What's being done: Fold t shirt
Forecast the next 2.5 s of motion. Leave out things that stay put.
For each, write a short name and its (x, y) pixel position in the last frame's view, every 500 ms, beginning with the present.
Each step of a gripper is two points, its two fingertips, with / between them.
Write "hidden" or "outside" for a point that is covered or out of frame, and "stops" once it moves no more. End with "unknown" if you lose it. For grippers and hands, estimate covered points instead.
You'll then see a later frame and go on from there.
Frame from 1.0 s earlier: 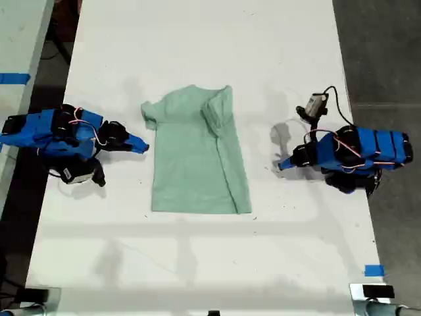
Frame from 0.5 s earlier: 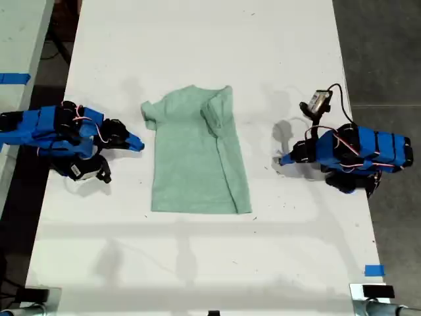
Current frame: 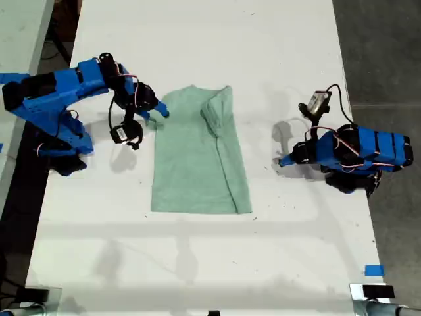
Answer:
robot's left gripper: (152, 116)/(164, 115) (143, 100)/(159, 99) (144, 121)/(147, 121) (165, 109)/(166, 109) (188, 123)/(202, 125) (169, 100)/(185, 98)

